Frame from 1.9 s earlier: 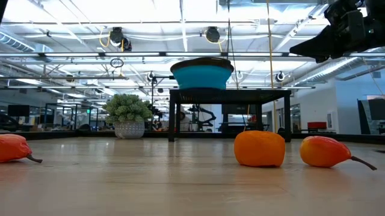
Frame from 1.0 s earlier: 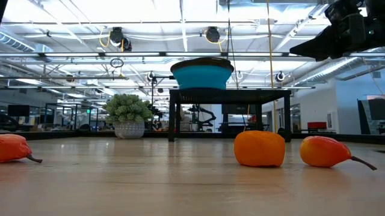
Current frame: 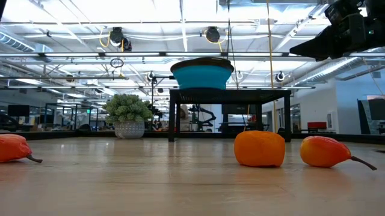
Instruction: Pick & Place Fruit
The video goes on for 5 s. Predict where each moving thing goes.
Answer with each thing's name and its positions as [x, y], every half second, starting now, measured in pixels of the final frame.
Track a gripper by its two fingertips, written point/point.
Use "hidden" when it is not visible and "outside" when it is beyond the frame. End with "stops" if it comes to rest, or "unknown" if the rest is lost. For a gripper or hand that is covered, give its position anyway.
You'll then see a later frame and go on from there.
brown round fruit: hidden hidden [214, 28] [207, 36] [202, 44] [204, 46] [201, 50] [196, 55] [191, 59] [188, 62] hidden
robot's left gripper: outside outside [224, 19]/[234, 6] [205, 41]/[213, 35] [198, 49]/[204, 45] [198, 51]/[204, 46] [207, 62]/[213, 58] [198, 69]/[204, 67] [195, 63]/[202, 60] [189, 66]/[196, 62] [190, 71]/[197, 68]

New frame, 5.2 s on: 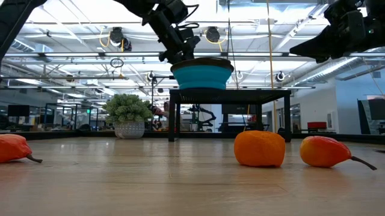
robot's left gripper: [189, 71]/[196, 69] [187, 73]/[194, 71] [187, 68]/[196, 65] [189, 35]/[198, 28] [200, 18]/[205, 11] [205, 4]/[206, 3] [176, 32]/[177, 32] [70, 44]/[70, 44] [8, 95]/[4, 95] [23, 111]/outside [33, 139]/outside
robot's right gripper: [290, 52]/[290, 52] [290, 52]/[290, 52] [290, 52]/[290, 52] [290, 52]/[290, 52] [290, 52]/[290, 52] [295, 47]/[295, 47] [299, 52]/[299, 52] stops

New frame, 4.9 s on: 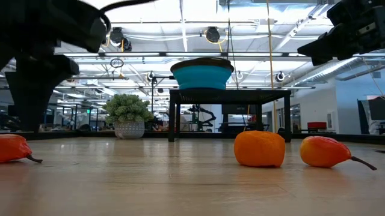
red pear: [10, 148] [10, 148] [10, 148] [26, 134] [68, 96] [102, 67] hidden hidden hidden hidden hidden
robot's left gripper: [31, 133]/outside [15, 155]/outside [13, 155]/outside [20, 157]/outside [25, 155]/[14, 156] [137, 46]/[137, 37] outside outside outside outside outside

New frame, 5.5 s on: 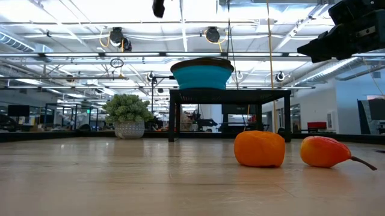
robot's left gripper: outside [195, 13]/[198, 9] [209, 36]/[211, 35] [202, 60]/[204, 60] [193, 63]/[194, 62] [188, 66]/[189, 66] [188, 65]/[190, 65] [194, 35]/[198, 33] [200, 22]/[202, 21] [221, 15]/[221, 15] [241, 17]/[241, 17]
robot's right gripper: [298, 51]/[298, 51] [298, 51]/[298, 51] [295, 55]/[295, 55] [295, 55]/[295, 55] [295, 55]/[295, 55] [295, 55]/[295, 55] [295, 55]/[295, 55] [295, 54]/[295, 54] [295, 54]/[295, 54] [315, 40]/[315, 40] [329, 31]/[329, 31]

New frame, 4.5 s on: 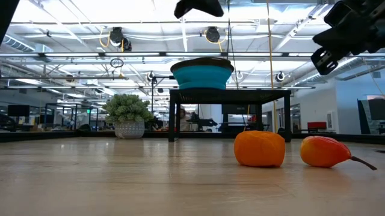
robot's left gripper: [221, 15]/[221, 15] [241, 17]/[241, 17] [224, 8]/[224, 7] [171, 14]/[171, 13] [131, 26]/[131, 26] [116, 34]/[116, 34] stops
robot's right gripper: [315, 40]/[315, 40] [329, 31]/[329, 31] [329, 13]/[329, 13] outside outside outside outside outside outside outside outside

